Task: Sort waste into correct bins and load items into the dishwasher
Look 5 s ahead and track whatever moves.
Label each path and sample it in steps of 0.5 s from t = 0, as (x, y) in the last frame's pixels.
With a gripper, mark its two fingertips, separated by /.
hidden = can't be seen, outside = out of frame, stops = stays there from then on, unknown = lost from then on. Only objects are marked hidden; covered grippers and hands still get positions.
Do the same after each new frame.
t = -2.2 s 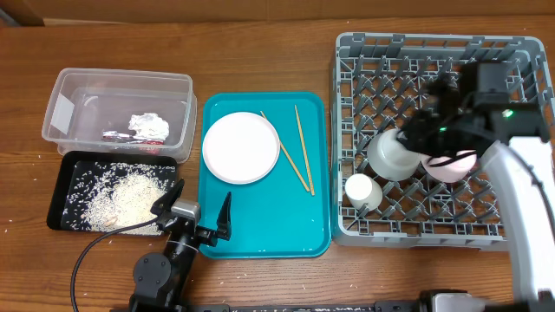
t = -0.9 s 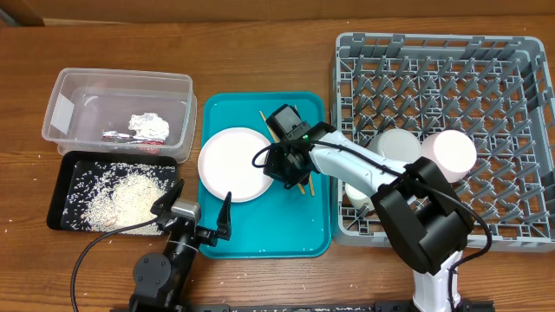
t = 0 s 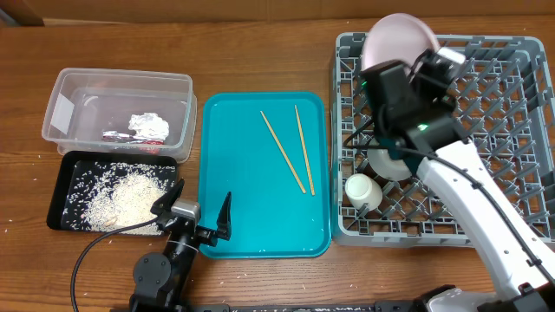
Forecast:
pale pink plate: (401, 55) (429, 60) (450, 59) (437, 73) (399, 100) (391, 106) (393, 104) (397, 100) hidden (401, 91) (401, 91)
robot's right gripper: (440, 88)/(440, 88) (467, 88)/(467, 89) (473, 87)/(473, 88) (451, 111)/(461, 113) (384, 106)/(397, 106) (355, 122)/(356, 122) (351, 139)/(351, 139) (387, 115)/(387, 115) (395, 85)/(406, 87) (394, 79)/(434, 73) (397, 100)/(417, 90)

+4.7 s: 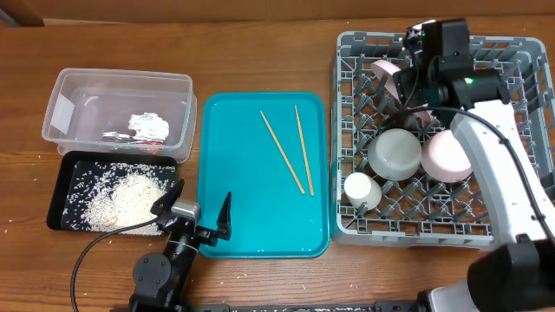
pale pink plate: (401, 91) (407, 92) (427, 95) (434, 90) stops
wooden chopstick: (283, 153) (283, 153) (283, 153) (283, 153) (283, 153) (280, 154) (295, 137) (351, 89) (343, 112) stops
wooden chopstick: (304, 150) (304, 150) (304, 150) (304, 150) (304, 150) (304, 150) (304, 150) (304, 150) (304, 149) (304, 142) (338, 86)
robot's right gripper: (406, 84)/(443, 71) (414, 91)/(424, 87) (451, 70)/(462, 70) (406, 69)/(429, 71) (280, 149)/(300, 144) (282, 171)/(288, 168) (293, 141)/(293, 141) (344, 112)/(358, 110) (291, 146)/(309, 139) (310, 160)/(311, 160) (359, 100)/(361, 100)

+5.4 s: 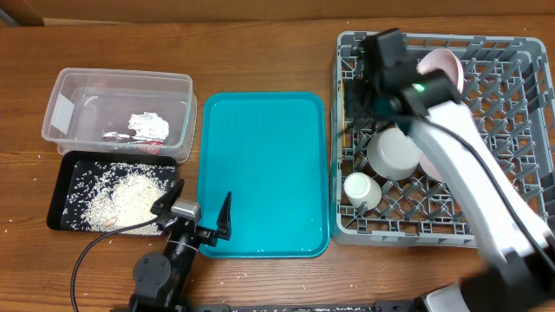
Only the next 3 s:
robot's right gripper: (348, 99)/(371, 97) (349, 129)/(401, 119) (424, 151)/(485, 143) (394, 188)/(438, 182) (384, 182)/(425, 174) stops

